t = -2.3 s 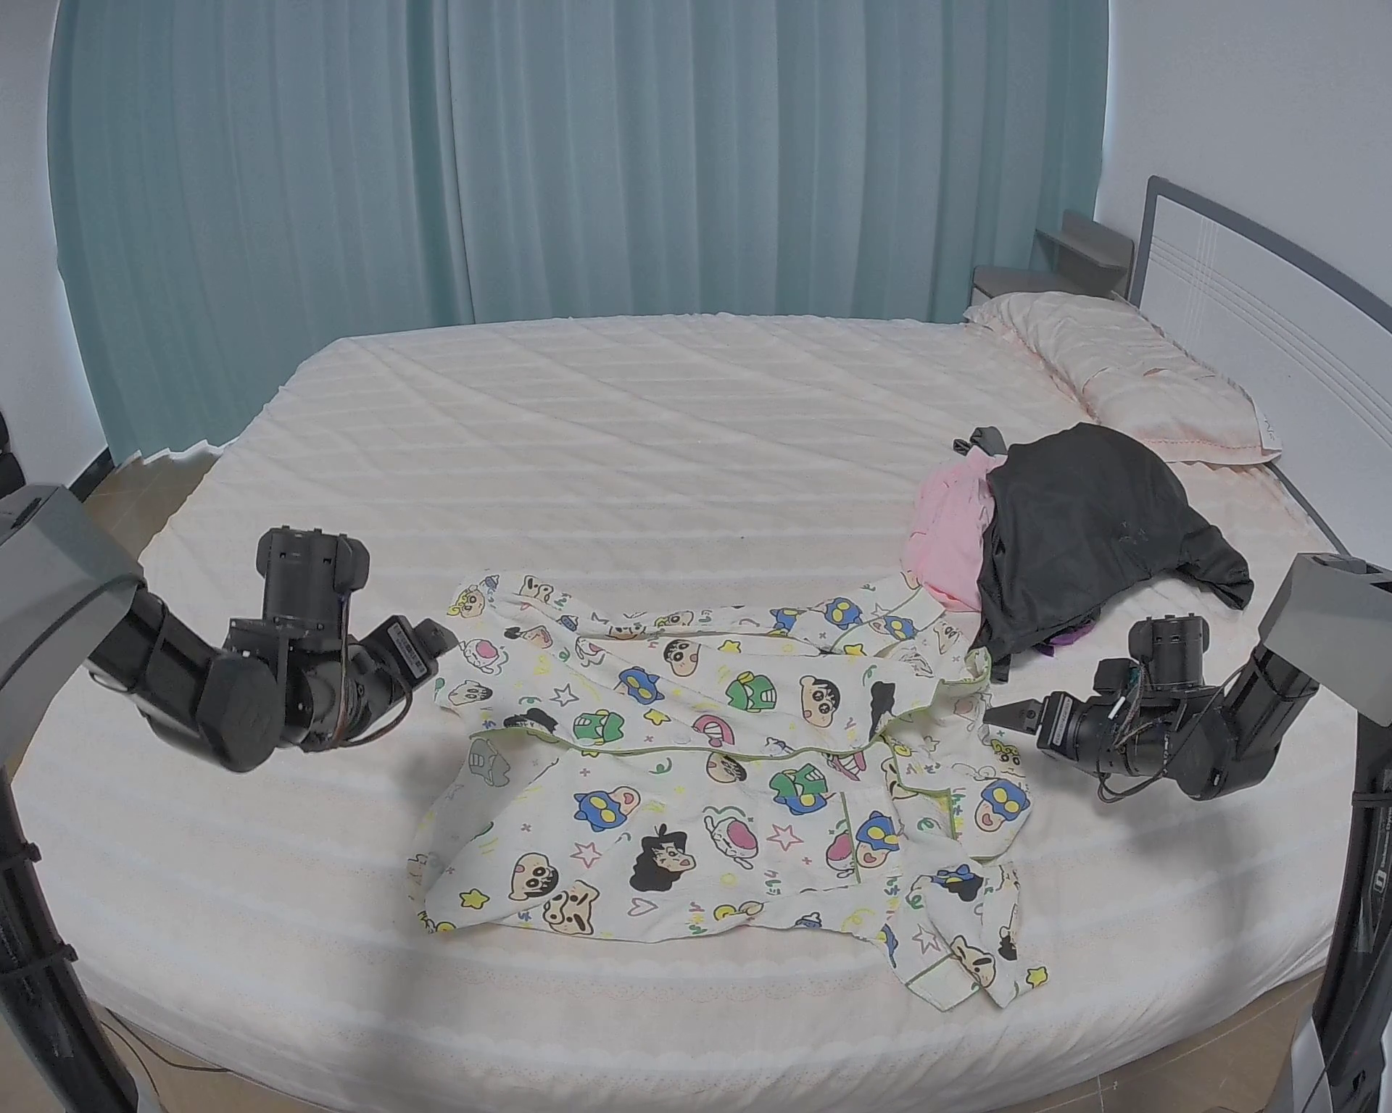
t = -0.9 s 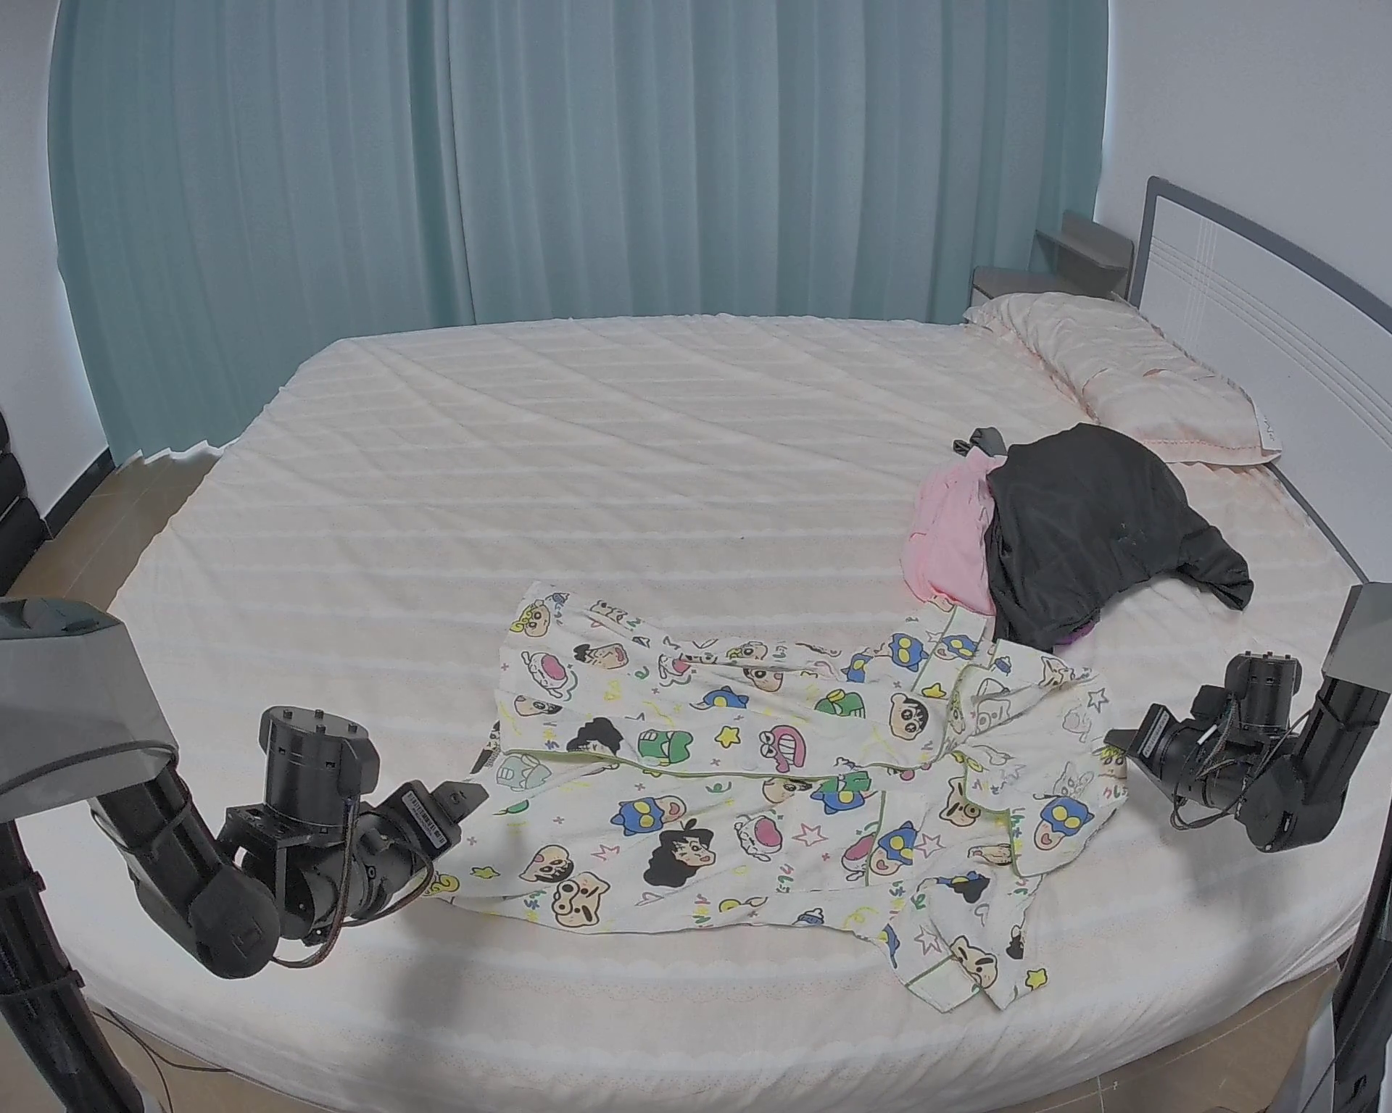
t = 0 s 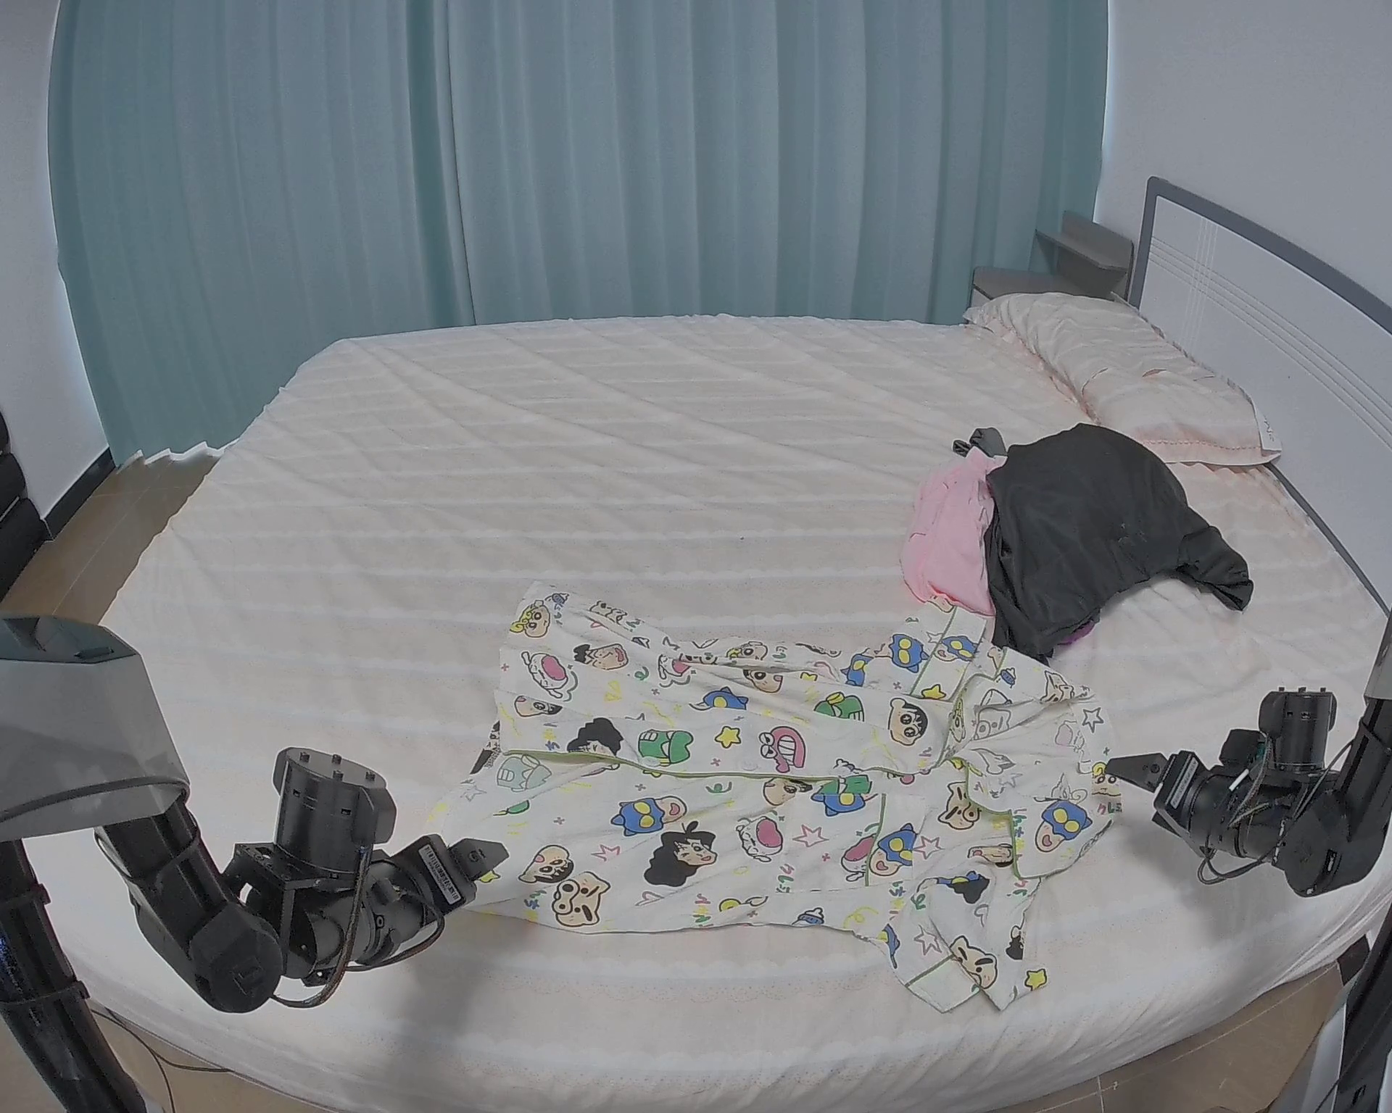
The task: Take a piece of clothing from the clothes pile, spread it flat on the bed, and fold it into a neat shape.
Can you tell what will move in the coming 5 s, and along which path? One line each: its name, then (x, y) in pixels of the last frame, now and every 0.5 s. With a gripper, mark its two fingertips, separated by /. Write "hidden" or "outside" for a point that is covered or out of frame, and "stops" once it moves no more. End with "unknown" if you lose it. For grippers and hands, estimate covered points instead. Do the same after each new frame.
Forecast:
white cartoon-print shirt: (796, 783) (796, 783) (794, 783) (794, 784) (801, 791) (815, 807) (815, 811) (813, 803) (812, 787) stops
robot's left gripper: (417, 903)/(500, 853) (429, 912)/(491, 877) (441, 893)/(444, 891) (426, 893)/(429, 891) (398, 896)/(402, 894) (381, 904)/(385, 902) (421, 942)/(425, 941) (440, 955)/(444, 955) (455, 932)/(459, 931) (442, 916)/(507, 903) (434, 893)/(524, 878)
robot's right gripper: (1110, 765)/(1156, 813) (1062, 856)/(1117, 892) (972, 958)/(1042, 982) (993, 970)/(997, 971) (1043, 980)/(1048, 981) (1099, 1029)/(1104, 1029) (1062, 1020)/(1146, 1018) (1074, 938)/(1152, 954) stops

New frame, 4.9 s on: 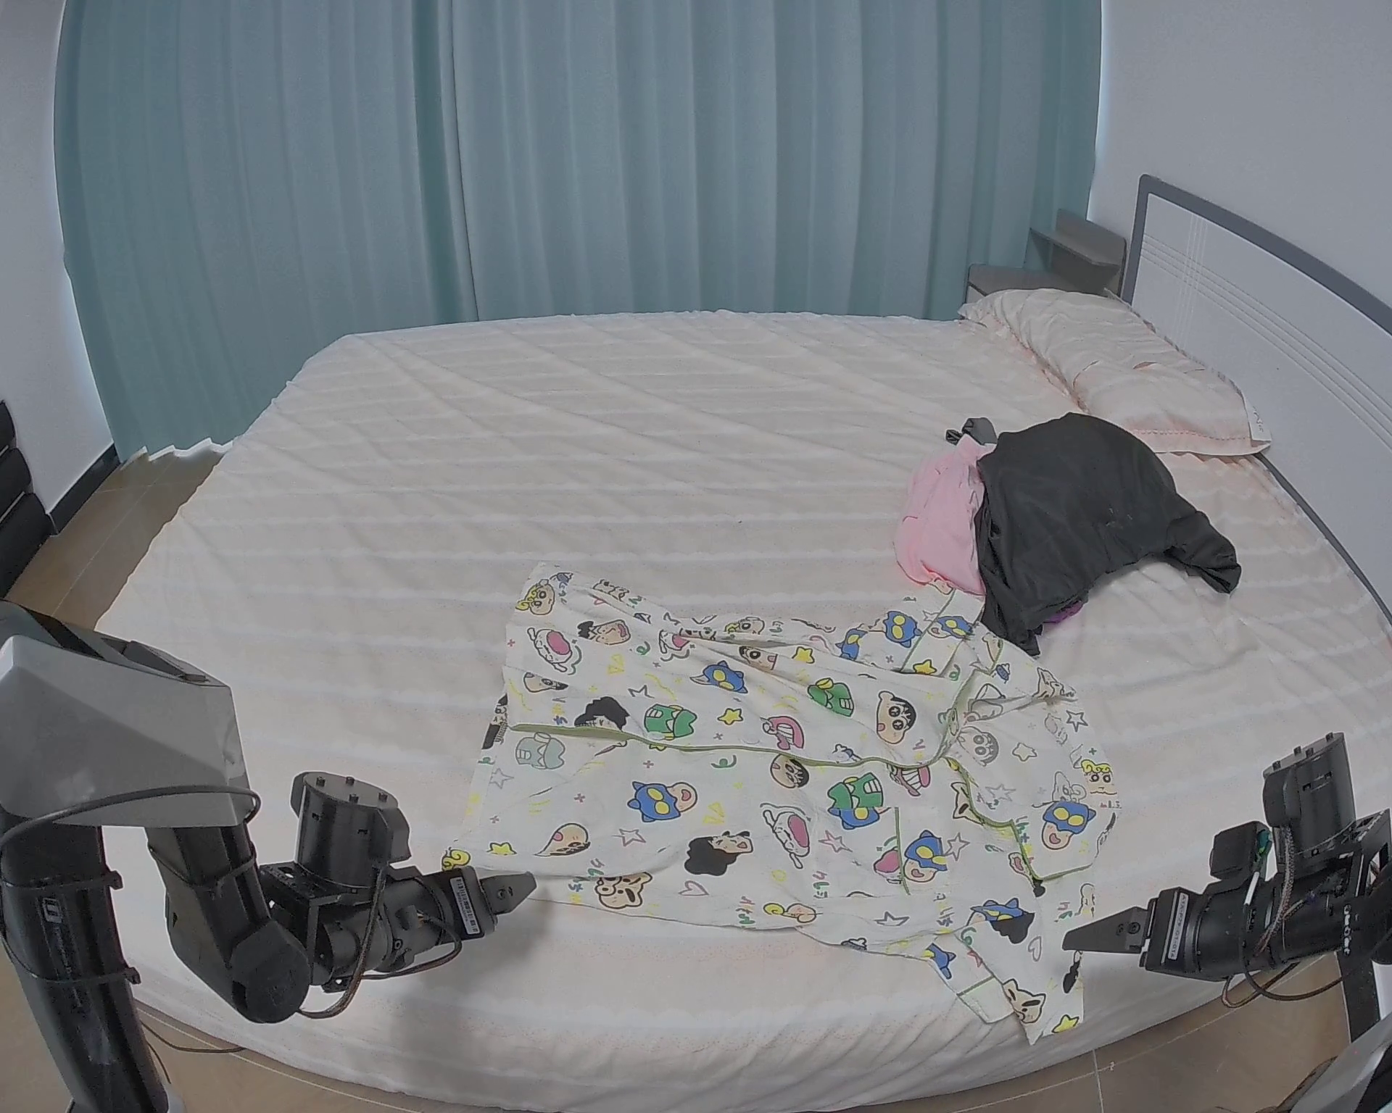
robot's left gripper: (436, 901)/(528, 881) (473, 855)/(477, 855) (435, 902)/(440, 902) (406, 963)/(411, 964) (375, 897)/(446, 898) (414, 845)/(497, 813) (450, 856)/(477, 846) (488, 857)/(492, 856) (585, 918)/(590, 918) (606, 960)/(639, 963) (560, 931)/(672, 935)

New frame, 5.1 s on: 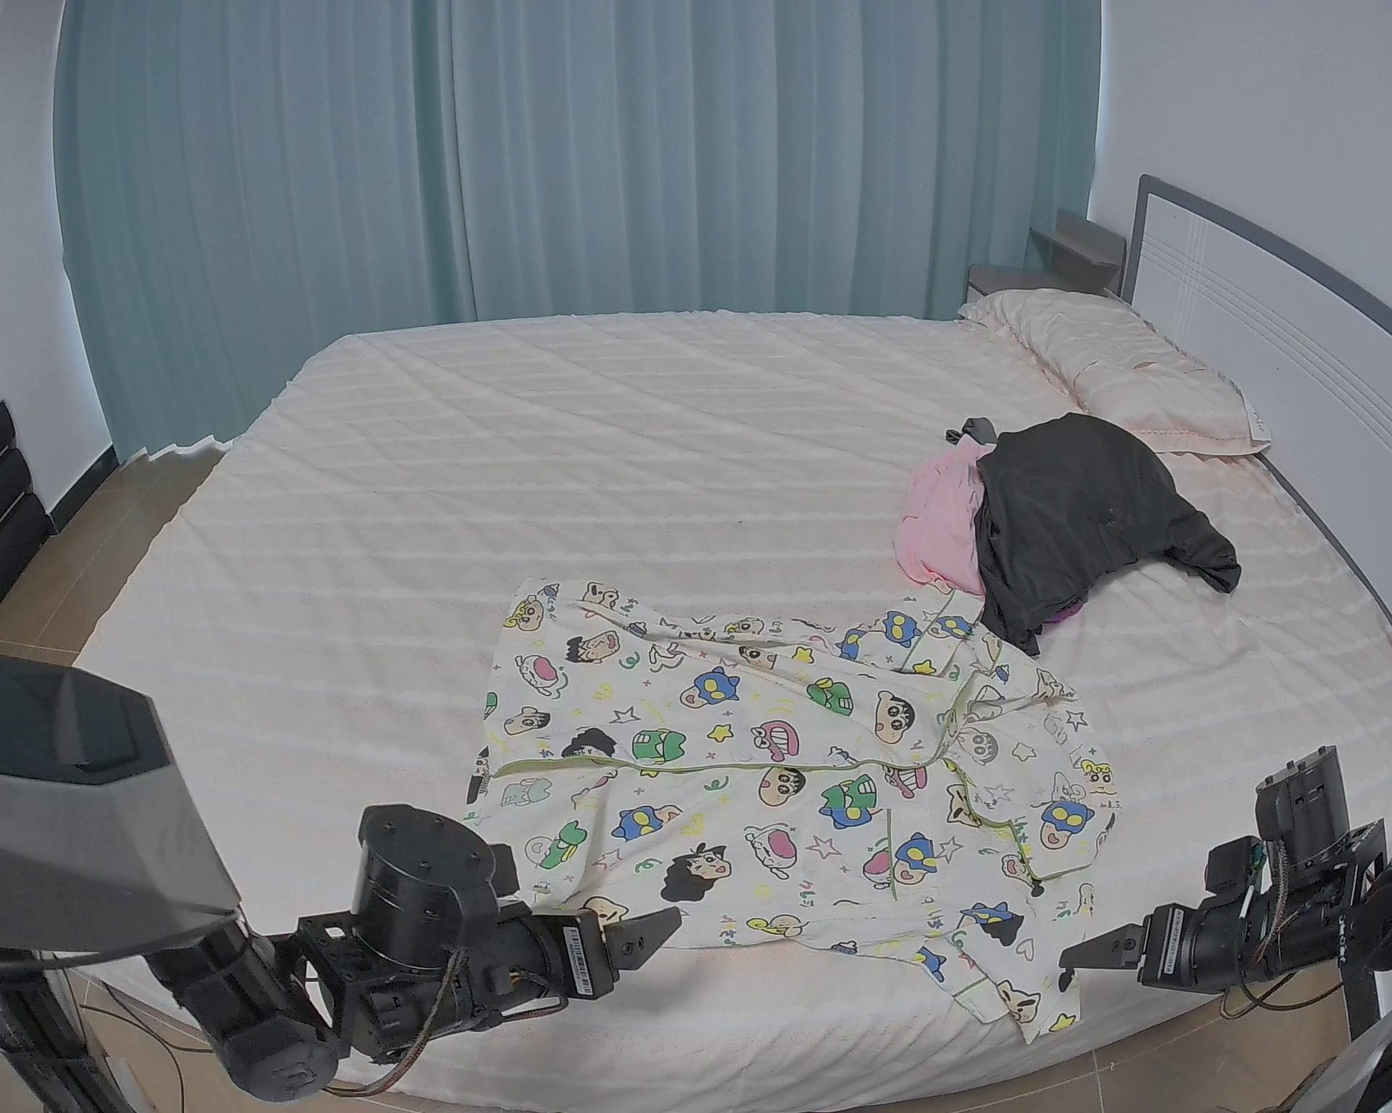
robot's left gripper: (560, 917)/(672, 917) (556, 878)/(669, 869) (512, 871)/(597, 816) (498, 885)/(575, 826) (517, 884)/(573, 834) (542, 859)/(546, 856) (490, 775)/(493, 773) (451, 751)/(454, 748) (408, 766)/(467, 717) (378, 847)/(443, 791) (407, 938)/(482, 886)

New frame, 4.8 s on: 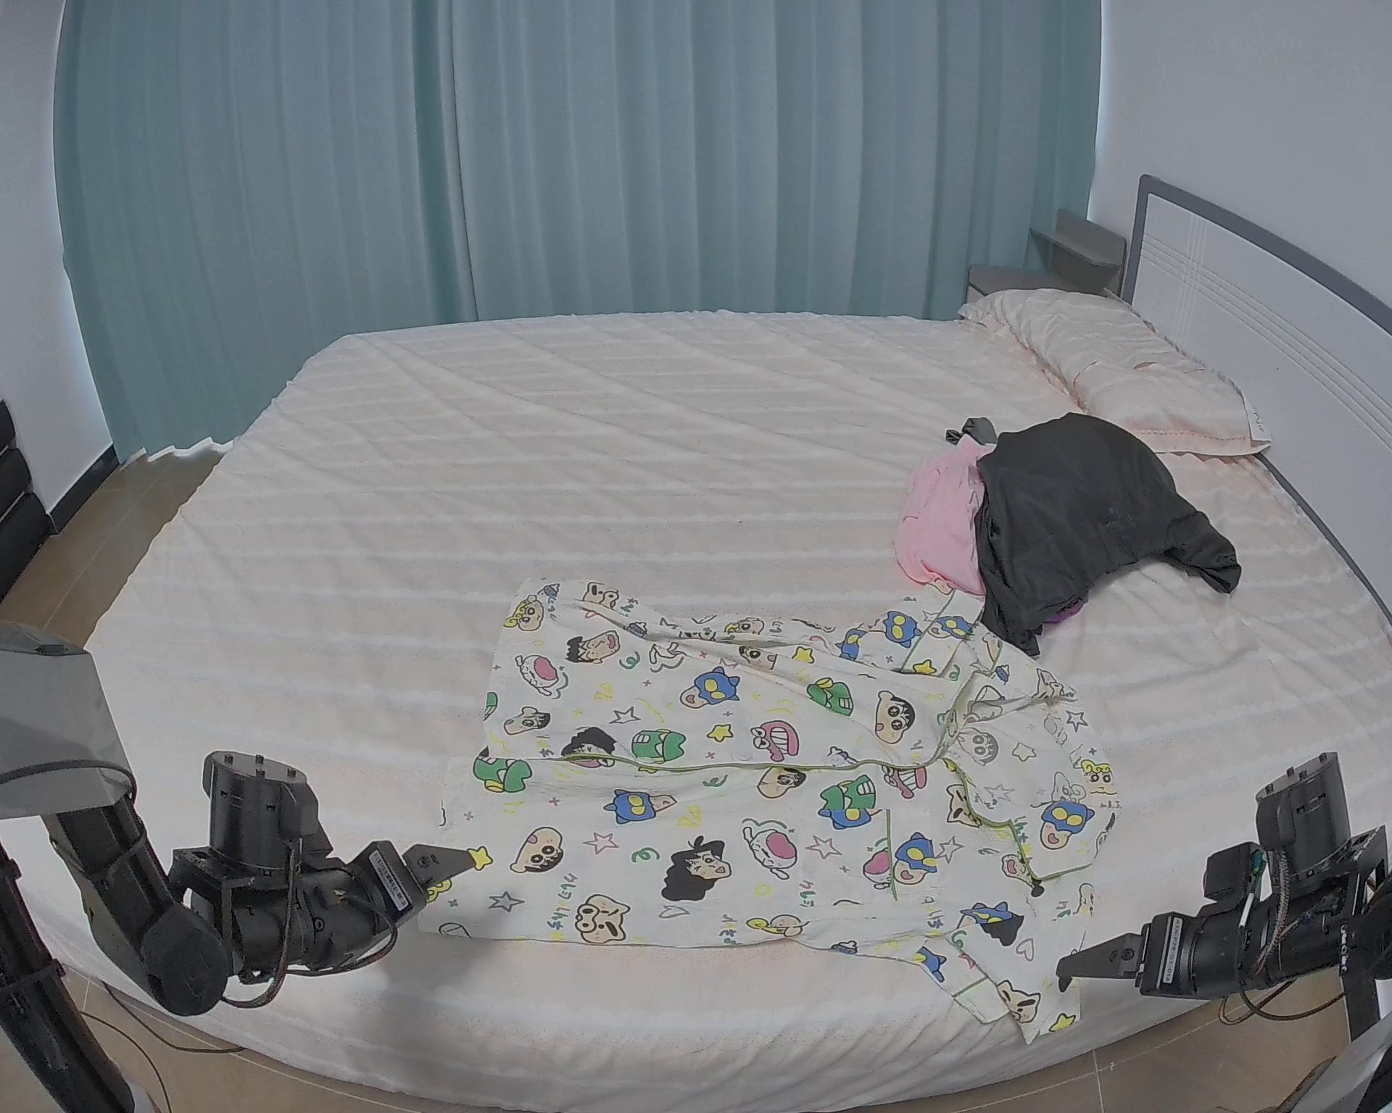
white cartoon-print shirt: (783, 791) (783, 791) (784, 779) (785, 763) (785, 757) (785, 749) (785, 743) stops
robot's left gripper: (399, 917)/(469, 861) (427, 959)/(505, 906) (434, 972)/(519, 926) (449, 917)/(519, 852) (467, 881)/(492, 857) (430, 834)/(433, 830) (413, 818)/(416, 814) stops
robot's right gripper: (1062, 966)/(1138, 978) (1061, 967)/(1138, 979) (1061, 969)/(1138, 980) (1061, 967)/(1137, 978) (1060, 949)/(1136, 963) (1034, 897)/(1114, 919) (980, 857)/(1059, 881) (1027, 838)/(1031, 839) (1034, 751)/(1040, 755) (1009, 757)/(1077, 790) (1025, 853)/(1092, 846)

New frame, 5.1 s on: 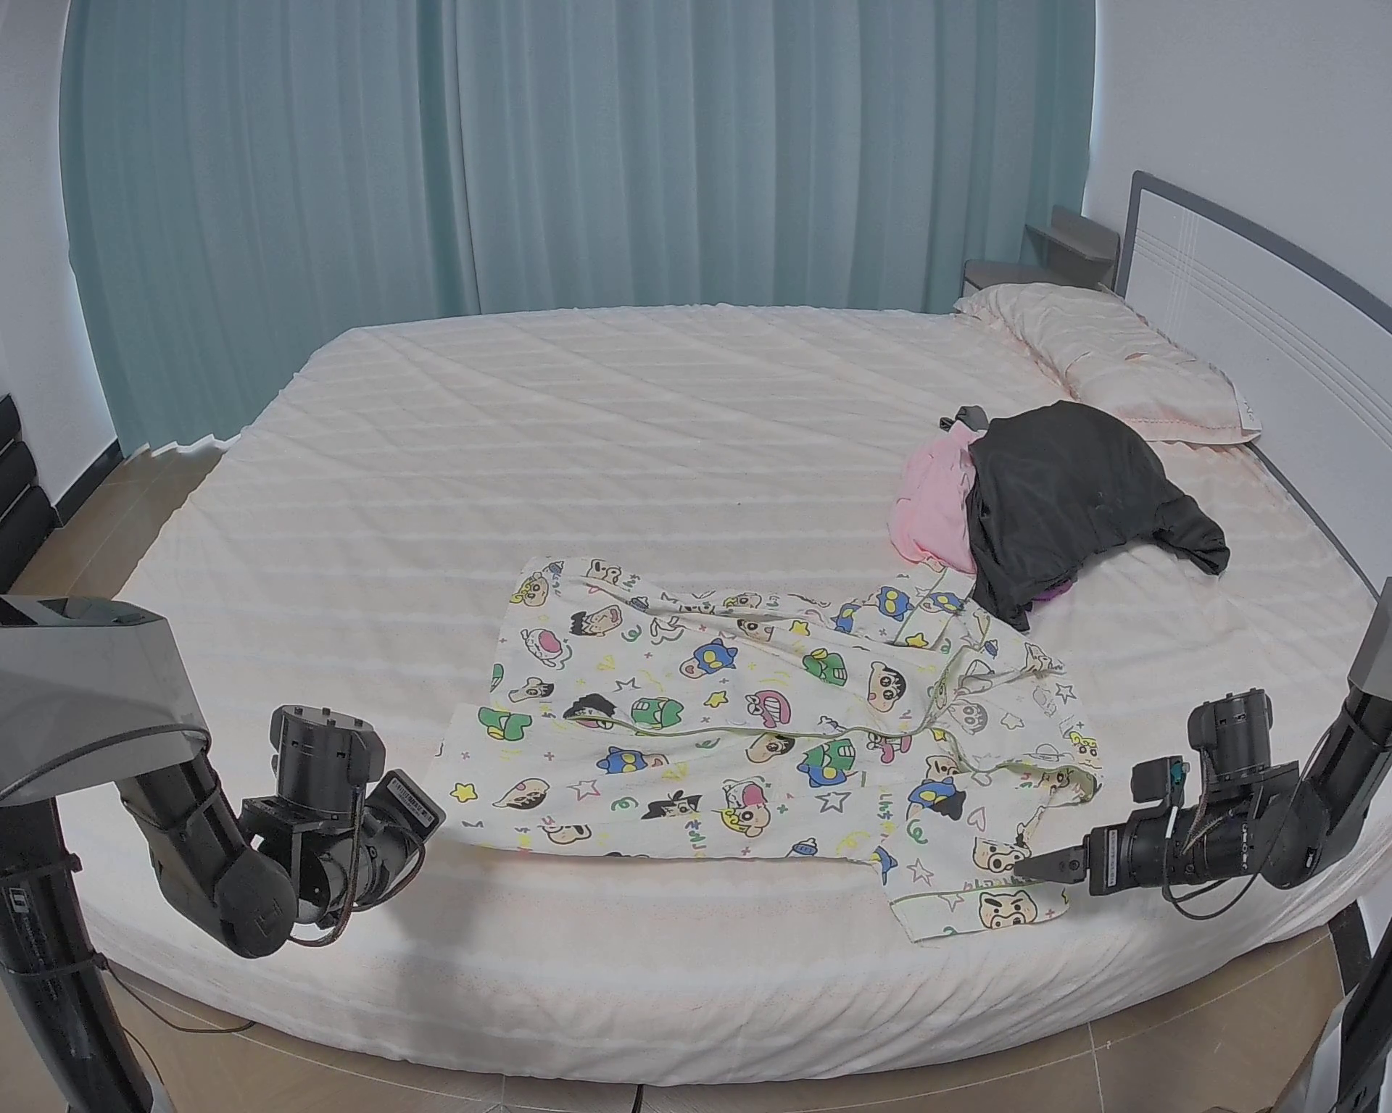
white cartoon-print shirt: (783, 735) (783, 738) (784, 745) (786, 764) (783, 783) (781, 798) (776, 800) (776, 830) (775, 859) (775, 876) (776, 900)
robot's left gripper: (420, 823)/(423, 819) (420, 822)/(423, 818) (423, 836)/(427, 832) (422, 864)/(426, 861) (428, 937)/(432, 935) (425, 965)/(432, 963) (360, 968)/(450, 928) (355, 871)/(438, 818) (365, 863)/(444, 805) (377, 888)/(452, 825) (380, 895)/(455, 833)
robot's right gripper: (1018, 864)/(1086, 852) (1020, 877)/(1037, 872) (1045, 891)/(1048, 890) (1087, 938)/(1090, 938) (1113, 955)/(1116, 954) (1116, 992)/(1120, 990) (1094, 944)/(1162, 940) (1084, 753)/(1143, 804) (1012, 631)/(1070, 706) (947, 628)/(1005, 699) (922, 655)/(983, 718)

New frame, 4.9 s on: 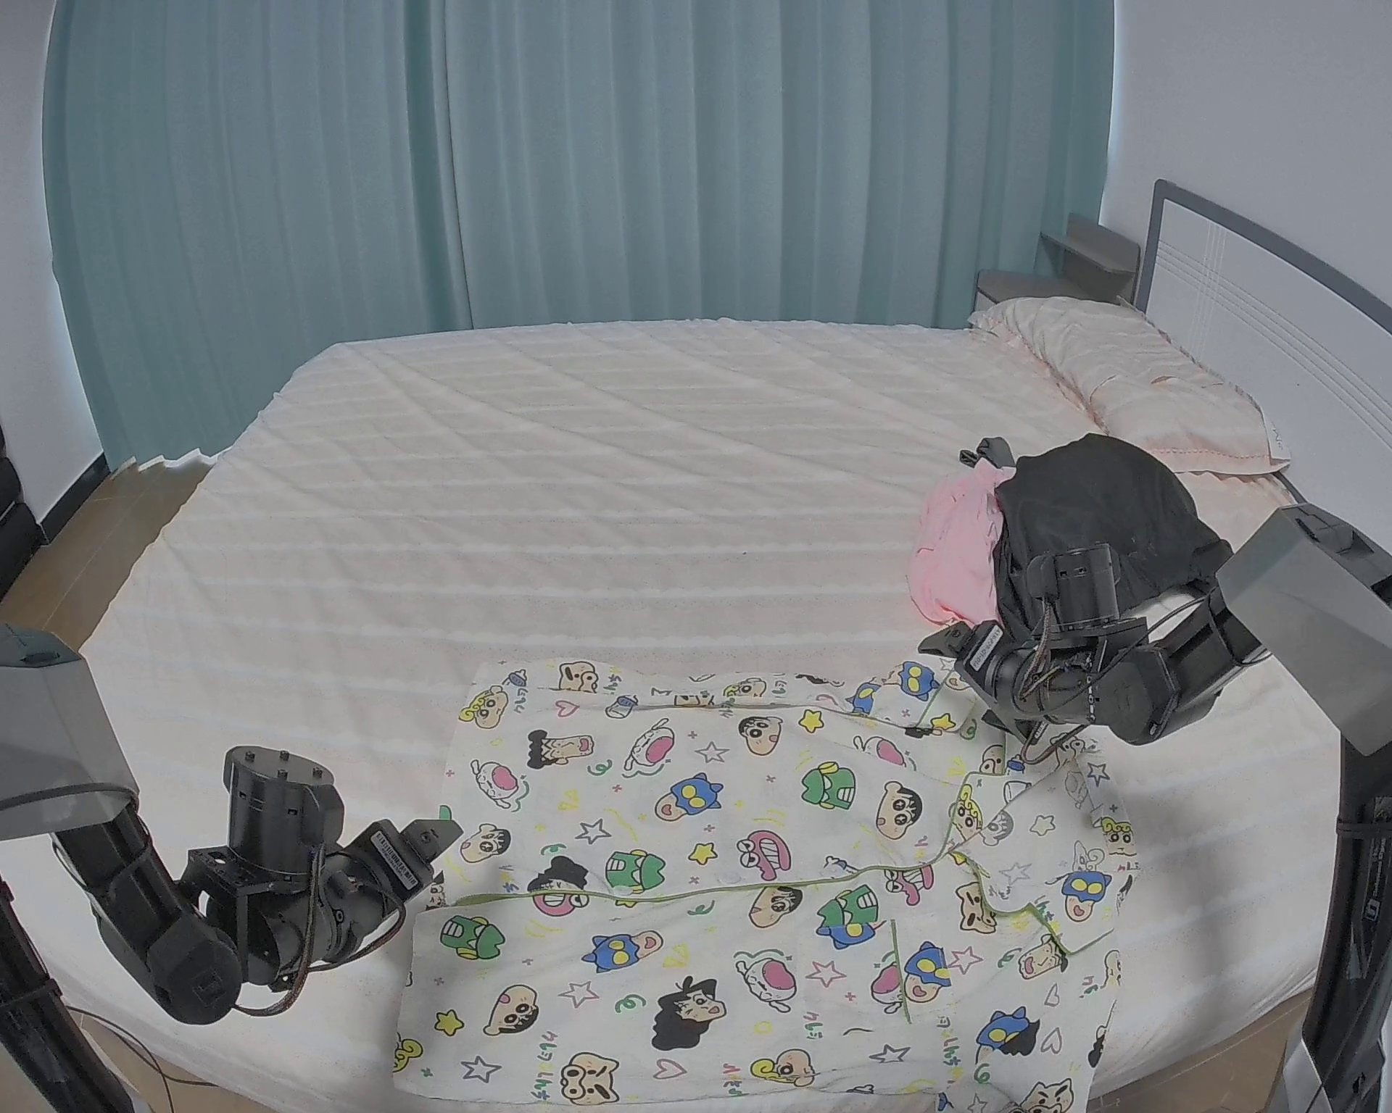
robot's left gripper: (379, 894)/(455, 831) (380, 901)/(456, 840) (384, 911)/(458, 849) (386, 916)/(461, 854) (390, 916)/(465, 855) (375, 794)/(442, 727) (417, 669)/(485, 622) (447, 690)/(511, 651) (468, 694)/(531, 657) (487, 684)/(490, 682) (467, 628)/(469, 626)
robot's right gripper: (926, 649)/(986, 714) (883, 661)/(946, 720) (873, 533)/(924, 601) (864, 469)/(909, 537) (846, 512)/(902, 571) (891, 609)/(956, 663) (967, 691)/(1033, 737) (990, 707)/(1056, 752) (987, 710)/(1053, 754) (985, 716)/(1051, 760) (983, 723)/(1049, 767)

